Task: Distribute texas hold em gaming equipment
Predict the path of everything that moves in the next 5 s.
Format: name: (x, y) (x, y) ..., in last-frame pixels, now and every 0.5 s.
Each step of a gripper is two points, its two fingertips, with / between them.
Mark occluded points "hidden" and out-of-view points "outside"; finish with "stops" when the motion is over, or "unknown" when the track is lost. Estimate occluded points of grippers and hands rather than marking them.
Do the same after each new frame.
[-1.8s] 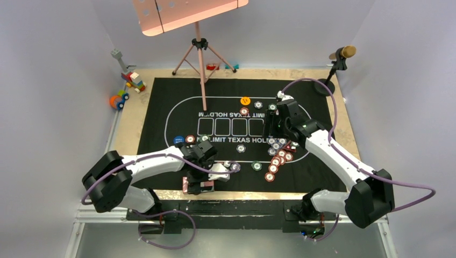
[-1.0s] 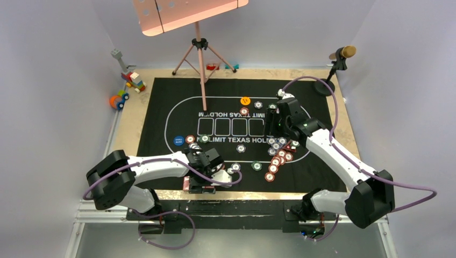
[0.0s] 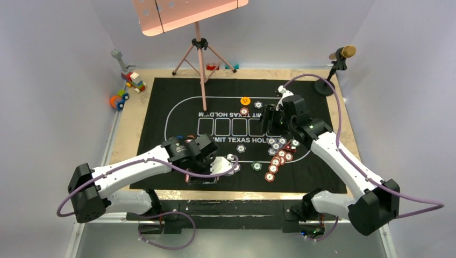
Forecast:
red deck of playing cards in box: (202, 176) (212, 156) (215, 148) (217, 143) (217, 143) (217, 142) (217, 143) (215, 142) (211, 137) stops
robot's left gripper: (202, 165)/(201, 181) (208, 146)/(209, 162) (213, 137)/(215, 153) (213, 135)/(216, 151) (213, 134)/(216, 150) (213, 132)/(216, 148) (207, 121)/(214, 142) (202, 134)/(208, 154) (203, 126)/(207, 147) (204, 131)/(205, 152) (204, 129)/(206, 147)
robot's right gripper: (256, 127)/(269, 128) (239, 131)/(248, 131) (231, 135)/(239, 134) (228, 133)/(235, 132) (222, 136)/(229, 135) (216, 135)/(221, 135) (218, 136)/(219, 136) (216, 136)/(217, 136) (212, 128)/(214, 129) stops

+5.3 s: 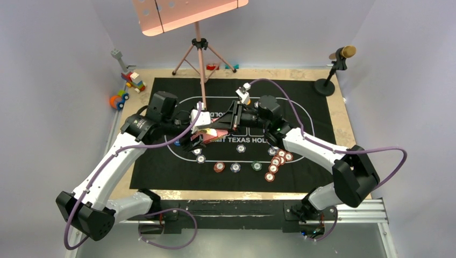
red deck of playing cards in box: (210, 135) (211, 138) (211, 137) (211, 137) (210, 138) (210, 139) (207, 145) (205, 146) (204, 150) (207, 146) (207, 144)
robot's left gripper: (204, 129)/(206, 146) (203, 131)/(205, 147) (203, 131)/(206, 147) (204, 126)/(207, 148) (207, 128)/(209, 148) (206, 129)/(207, 146) (199, 141)/(201, 156) (196, 145)/(200, 160) (197, 145)/(198, 161) (200, 138)/(201, 154) (200, 138)/(201, 154)
robot's right gripper: (210, 126)/(211, 127) (213, 127)/(216, 129) (209, 133)/(211, 135) (209, 135)/(210, 136) (209, 133)/(210, 134) (207, 133)/(210, 135) (206, 133)/(213, 136) (205, 130)/(213, 132) (208, 139)/(217, 141) stops

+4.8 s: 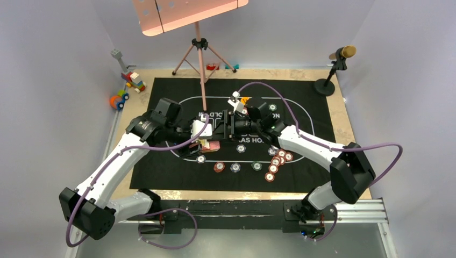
red-backed playing card: (209, 143) (213, 141) (218, 139) (224, 137) (231, 135) (238, 133) (230, 124) (229, 124) (227, 126) (220, 133) (218, 137)
robot's right gripper: (208, 139)/(215, 141) (216, 136)/(220, 138) (225, 131)/(226, 132) (231, 131)/(231, 131) (242, 127)/(242, 127) (247, 121)/(247, 121) (242, 122)/(247, 125) (234, 117)/(241, 118) (229, 120)/(236, 121) (212, 127)/(218, 127) (214, 128)/(221, 128)

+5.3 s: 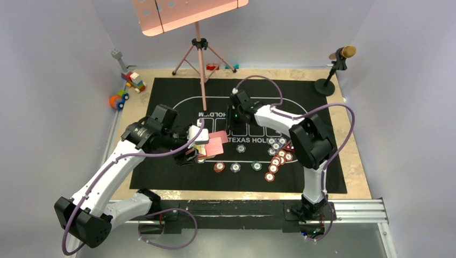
red-backed playing card: (219, 138) (216, 138) (207, 138) (207, 138) (207, 138) hidden hidden hidden hidden hidden hidden
red-backed playing card: (212, 147) (212, 147) (212, 147) (211, 148) (213, 143) (214, 141) (214, 140) (216, 138) (221, 135) (226, 131) (250, 106)
robot's right gripper: (224, 130)/(231, 130) (219, 136)/(224, 136) (210, 138)/(215, 138) (227, 120)/(242, 123) (222, 135)/(233, 137) (206, 141)/(215, 143) (208, 142)/(214, 144) (213, 140)/(217, 142) (219, 136)/(220, 137) (229, 131)/(229, 131) (253, 104)/(253, 104)

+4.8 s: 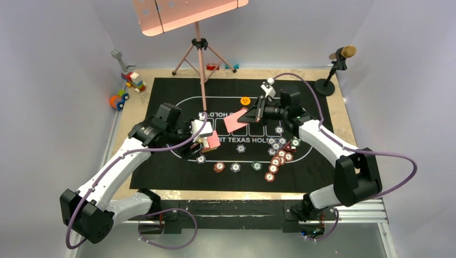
red-backed playing card: (236, 120) (265, 101) (281, 101) (283, 106) hidden (284, 108) stops
robot's right gripper: (238, 120)/(238, 120) (268, 99)/(268, 99) (284, 100)/(284, 100) (284, 108)/(290, 114) (282, 103)/(293, 113) (223, 129)/(235, 130) (205, 146)/(216, 145) (206, 144)/(213, 145) (211, 141)/(215, 142) (225, 134)/(226, 134) (221, 135)/(229, 137)

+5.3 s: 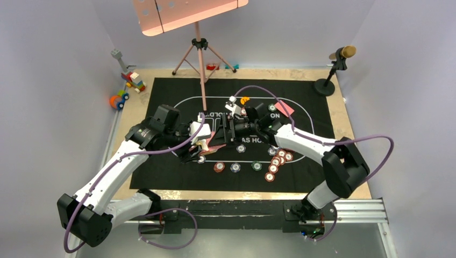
red-backed playing card: (214, 142) (218, 140) (226, 136) (257, 140) (274, 148) (280, 156) stops
robot's right gripper: (209, 144)/(218, 146) (214, 142)/(217, 143) (226, 137)/(228, 138) (257, 135)/(257, 135) (278, 152)/(278, 152) (280, 154)/(288, 162) (283, 148)/(294, 158) (237, 125)/(249, 129) (209, 141)/(221, 143) (204, 143)/(214, 145) (207, 143)/(214, 145)

